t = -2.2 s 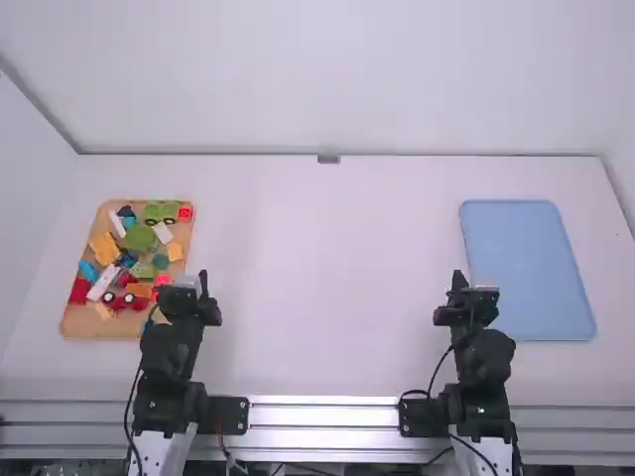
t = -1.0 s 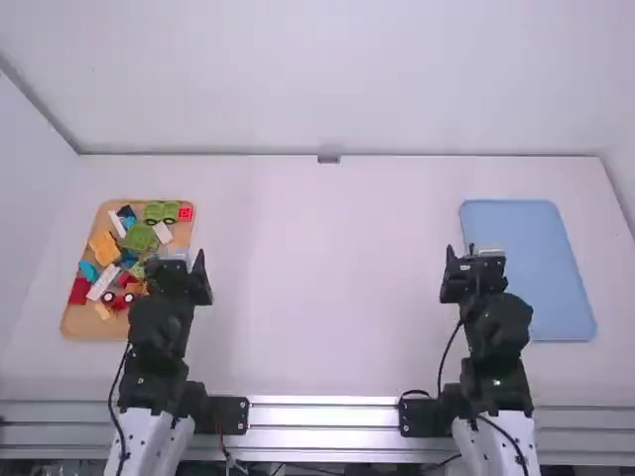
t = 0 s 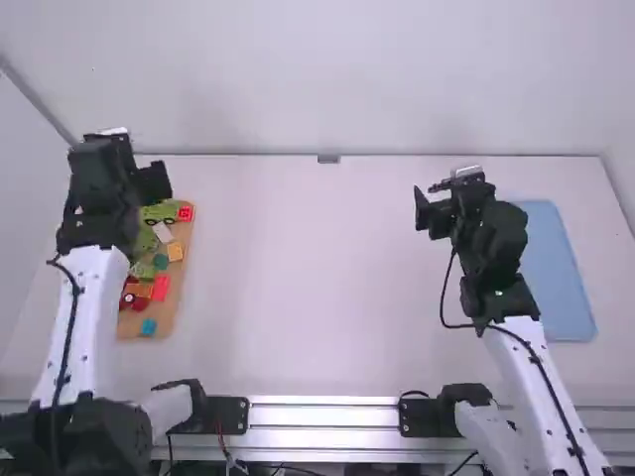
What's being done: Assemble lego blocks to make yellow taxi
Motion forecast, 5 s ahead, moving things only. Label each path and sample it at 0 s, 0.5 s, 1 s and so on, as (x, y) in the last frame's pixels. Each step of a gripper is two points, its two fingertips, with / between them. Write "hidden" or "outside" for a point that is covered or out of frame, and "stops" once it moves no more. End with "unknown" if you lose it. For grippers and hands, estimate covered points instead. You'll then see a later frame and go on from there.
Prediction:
yellow wheeled car base: hidden (104, 248) (104, 248) (104, 248) (105, 248) (105, 249) (147, 236) (199, 219) (259, 220) (328, 277) (324, 289)
robot's left gripper: (107, 177)/(155, 169) (66, 179)/(114, 165) (50, 215)/(92, 194) (69, 231)/(108, 211) (80, 254)/(112, 234) (94, 260)/(123, 243) (102, 262)/(121, 251) (95, 220)/(118, 210) (251, 229)/(269, 242) (315, 268)/(317, 290) (314, 273)/(315, 307)
robot's right gripper: (416, 187)/(461, 175) (410, 179)/(459, 165) stops

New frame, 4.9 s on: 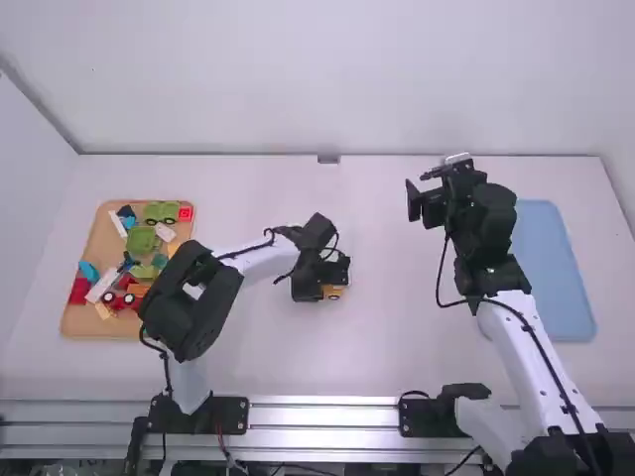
robot's left gripper: (314, 277)/(315, 299) (308, 266)/(312, 302) (254, 217)/(286, 241) (158, 251)/(203, 238) (107, 277)/(144, 246) (74, 307)/(107, 270) (45, 341)/(74, 297) (59, 337)/(87, 304) (76, 337)/(97, 314) (93, 314)/(114, 299) (92, 324)/(110, 310)

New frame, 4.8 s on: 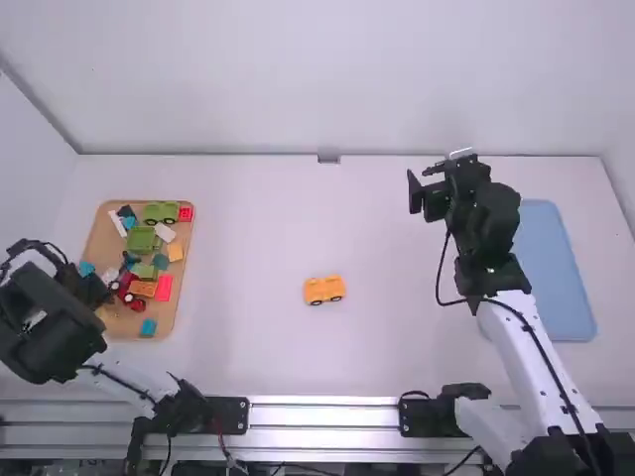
small yellow brick: (105, 313) (105, 313) (105, 313) (107, 317) (108, 315) hidden (262, 198) (273, 196) (287, 192) (301, 188) (320, 196)
robot's left gripper: (90, 320)/(110, 305) (98, 325)/(115, 313) (101, 326)/(117, 315) (105, 322)/(113, 317) (107, 313)/(115, 308) (148, 230)/(158, 229) (245, 200)/(252, 205) (285, 196)/(292, 201) (297, 196)/(304, 201) (296, 195)/(303, 199) (289, 190)/(309, 203)
robot's right gripper: (409, 171)/(457, 157) (409, 170)/(458, 156) (409, 169)/(458, 155) (409, 169)/(458, 154) (383, 170)/(429, 147) (345, 159)/(378, 138) (321, 175)/(338, 156) (294, 187)/(310, 170) (288, 192)/(301, 182) (290, 191)/(298, 185) (290, 188)/(296, 184)

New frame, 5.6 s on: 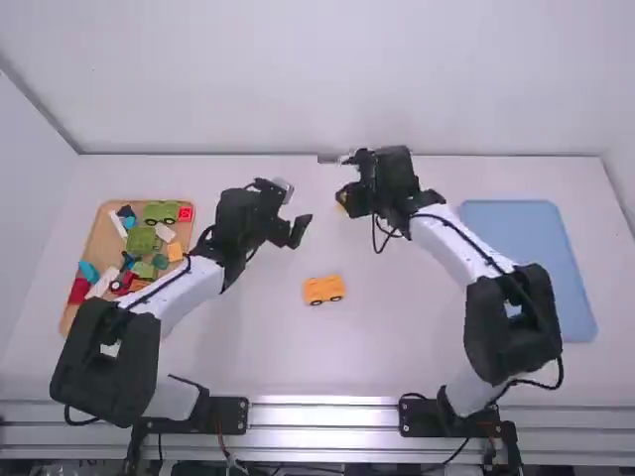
small yellow brick: (343, 205) (367, 254) (375, 279) (373, 277) (375, 281) (378, 286) stops
robot's left gripper: (277, 197)/(310, 216) (261, 190)/(297, 208) (247, 185)/(286, 202) (247, 186)/(286, 203) (247, 186)/(286, 203) (247, 187)/(286, 204) (246, 190)/(285, 207) (246, 190)/(285, 207) (246, 192)/(285, 209) (246, 194)/(285, 211) (285, 220)/(307, 254)
robot's right gripper: (337, 195)/(345, 193) (361, 242)/(371, 242) (367, 271)/(377, 273) (372, 267)/(379, 273) (380, 275)/(383, 284) (386, 282)/(386, 292) (380, 272)/(381, 297) (380, 268)/(384, 304) (380, 211)/(407, 242) (402, 188)/(444, 187) (383, 242)/(390, 206)

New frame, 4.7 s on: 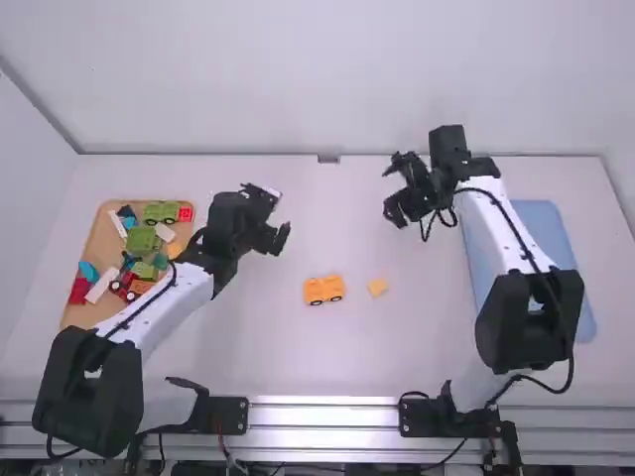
small yellow brick: (377, 287) (377, 287) (377, 287) (377, 287) (377, 287) (378, 286) (377, 272) (375, 259) (364, 253) (353, 259) (342, 267)
robot's left gripper: (250, 203)/(287, 222) (302, 232)/(314, 271) (318, 251)/(319, 292) (318, 251)/(319, 292) (319, 251)/(320, 292) (319, 249)/(320, 290) (317, 258)/(318, 299) (315, 268)/(322, 306) (312, 272)/(322, 306) (321, 273)/(327, 302) (322, 279)/(326, 300)
robot's right gripper: (387, 212)/(420, 192) (388, 260)/(389, 222) (382, 289)/(373, 254) (384, 295)/(373, 266) (379, 295)/(371, 276) (379, 294)/(373, 279) (380, 295)/(376, 286) (378, 266)/(375, 256) (363, 257)/(360, 247) (357, 250)/(356, 239) (340, 272)/(340, 262)

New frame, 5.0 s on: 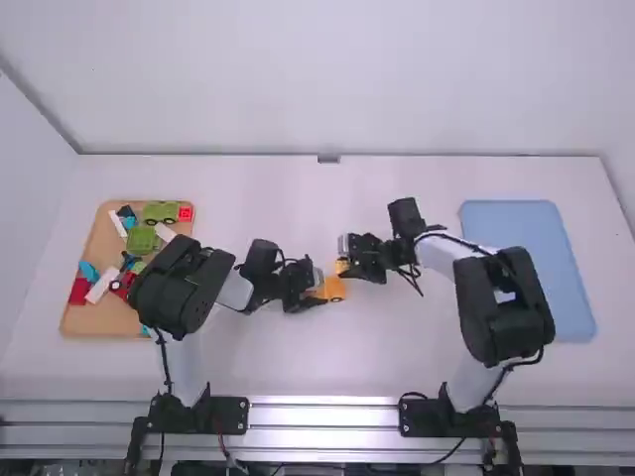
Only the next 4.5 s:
small yellow brick: (342, 267) (334, 285) stops
robot's right gripper: (340, 272)/(340, 262) (334, 291)/(334, 280) (338, 290)/(338, 280) (336, 289)/(336, 279) (338, 293)/(338, 283) (335, 291)/(336, 280) (336, 291)/(336, 281) (336, 291)/(336, 280) (339, 292)/(340, 277) (338, 293)/(339, 273)

